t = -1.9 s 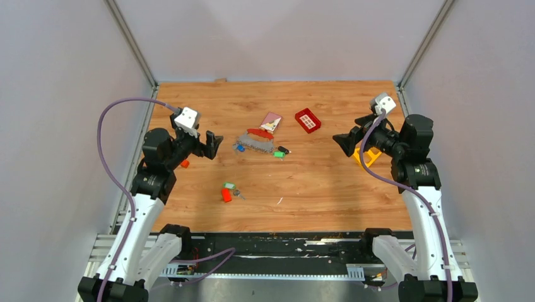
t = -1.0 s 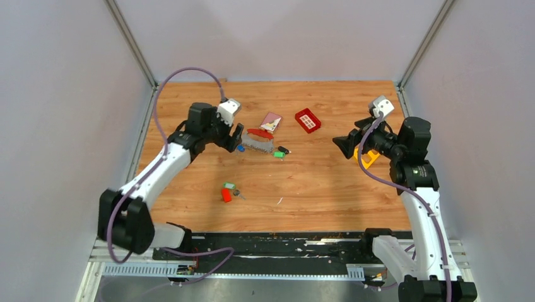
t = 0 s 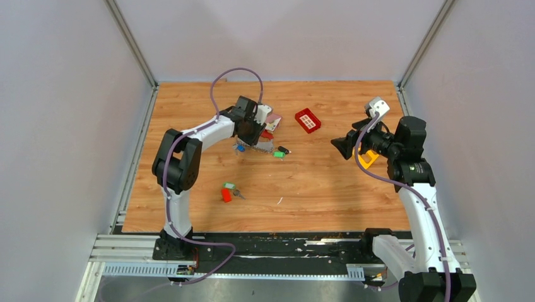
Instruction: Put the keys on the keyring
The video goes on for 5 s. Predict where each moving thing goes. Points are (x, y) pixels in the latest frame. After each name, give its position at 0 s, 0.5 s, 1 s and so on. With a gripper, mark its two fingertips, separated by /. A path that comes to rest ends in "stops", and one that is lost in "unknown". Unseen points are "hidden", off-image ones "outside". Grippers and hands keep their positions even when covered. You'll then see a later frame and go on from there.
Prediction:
red-handled metal keyring holder with tagged keys: (257, 143) (257, 143) (257, 143) (259, 145) (260, 149) (267, 154) (273, 158) (278, 169) stops
robot's left gripper: (252, 140)/(256, 143) (251, 142)/(254, 145) (251, 145)/(253, 146) (251, 146)/(251, 146) (255, 141)/(255, 141) (265, 146)/(265, 146) (272, 147)/(272, 147) (279, 160)/(279, 160) stops
robot's right gripper: (332, 140)/(352, 125) (331, 141)/(351, 125) (331, 141)/(350, 125) (330, 142)/(349, 127) (330, 143)/(348, 127) (321, 150)/(334, 131) (294, 156)/(297, 138) (284, 166)/(284, 154) (281, 166)/(281, 158) (281, 162)/(281, 161) (281, 162)/(281, 161)

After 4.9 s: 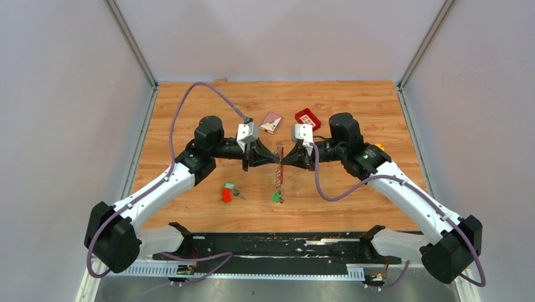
red-handled metal keyring holder with tagged keys: (280, 169) (281, 166) (281, 164) (280, 164) (277, 166) (277, 170) (277, 181) (279, 181) (281, 176) stops
robot's left gripper: (280, 160)/(280, 160) (278, 155)/(277, 165) (278, 157)/(278, 161) (281, 159)/(281, 159) (277, 156)/(277, 156) (278, 164)/(278, 164) (275, 177)/(275, 177) (278, 172)/(278, 172) (281, 171)/(281, 171) stops
robot's right gripper: (281, 162)/(281, 161) (283, 160)/(283, 159) (282, 159)/(282, 159) (282, 159)/(282, 158) (283, 161)/(284, 152) (282, 163)/(283, 155) (284, 172)/(283, 164) (285, 180)/(284, 173) (283, 175)/(282, 170) stops

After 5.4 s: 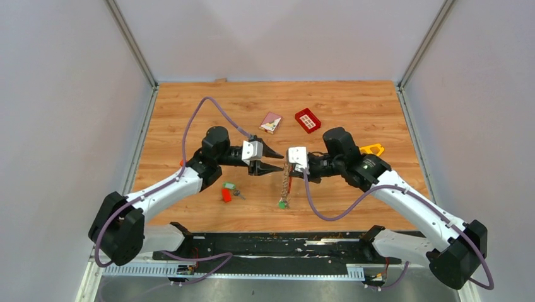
robot's left gripper: (284, 158)/(283, 169) (283, 169)/(282, 177) (278, 165)/(277, 175) (280, 180)/(278, 187) (285, 174)/(284, 180) (283, 172)/(283, 178) (284, 168)/(283, 174) (286, 167)/(286, 170) (287, 171)/(287, 171) (285, 176)/(285, 176) (285, 178)/(285, 178)

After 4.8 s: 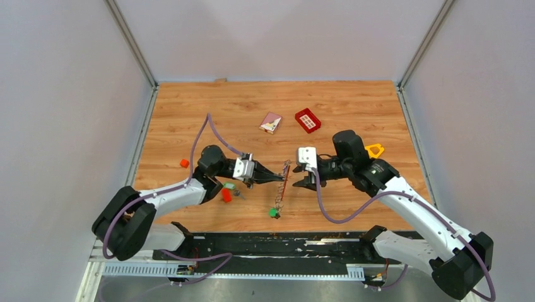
red-handled metal keyring holder with tagged keys: (283, 185) (286, 183) (284, 182) (286, 179) stops
robot's left gripper: (284, 179)/(284, 179) (286, 177)/(286, 177) (286, 176)/(286, 176) (286, 175)/(286, 175) (289, 165)/(289, 167) (285, 174)/(285, 174) (286, 170)/(286, 174) (287, 171)/(287, 173) (289, 173)/(289, 173) stops
robot's right gripper: (293, 185)/(292, 173) (290, 182)/(289, 175) (289, 181)/(288, 175) (288, 176)/(288, 175) (290, 171)/(290, 170) (290, 172)/(290, 172) (290, 173)/(291, 173) (290, 174)/(290, 173) (290, 174)/(290, 173) (292, 172)/(292, 170) (295, 179)/(296, 169)

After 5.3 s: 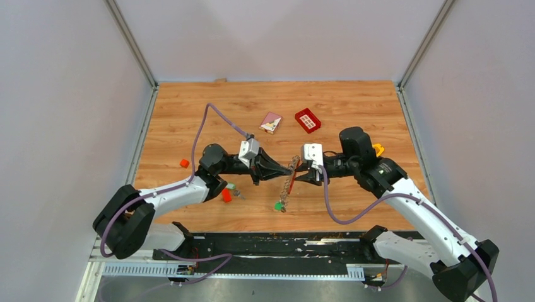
red-handled metal keyring holder with tagged keys: (290, 180) (290, 180) (288, 179) (288, 177) (291, 178) (290, 176) (285, 170) (275, 162) (268, 163) (264, 164) (263, 163)
robot's left gripper: (291, 172)/(291, 172) (291, 171)/(291, 171) (291, 170)/(291, 170) (291, 170)/(291, 170) (292, 171)/(292, 171) (293, 172)/(293, 172) (293, 172)/(293, 172) (276, 155)/(276, 155) (267, 155)/(267, 155) (261, 159)/(261, 159) (259, 160)/(259, 160)
robot's right gripper: (294, 179)/(294, 172) (293, 178)/(293, 172) (291, 175)/(291, 172) (292, 173)/(292, 172) (293, 174)/(293, 173) (293, 173)/(293, 172) (294, 174)/(294, 173) (296, 172)/(298, 158) (293, 176)/(294, 162) stops

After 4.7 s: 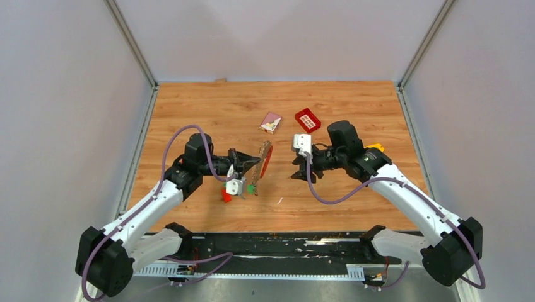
red-handled metal keyring holder with tagged keys: (262, 164) (263, 163) (266, 163) (269, 166) (270, 168) (271, 174) (273, 180) (271, 182) (270, 186) (270, 193) (270, 199)
robot's left gripper: (260, 160)/(260, 160) (259, 160)/(259, 160) (263, 158)/(263, 158) (269, 158)/(269, 158) (272, 163)/(272, 163) (272, 170)/(272, 170) (272, 176)/(272, 176) (271, 178)/(271, 178) (269, 184)/(269, 184) (268, 192)/(268, 192) (267, 195)/(267, 195)
robot's right gripper: (291, 177)/(292, 165) (291, 178)/(292, 166) (290, 181)/(290, 169) (283, 183)/(282, 173) (284, 181)/(283, 171) (285, 178)/(285, 169) (284, 173)/(284, 164) (282, 170)/(282, 163) (284, 176)/(284, 169) (285, 179)/(285, 172) (286, 187)/(285, 180)

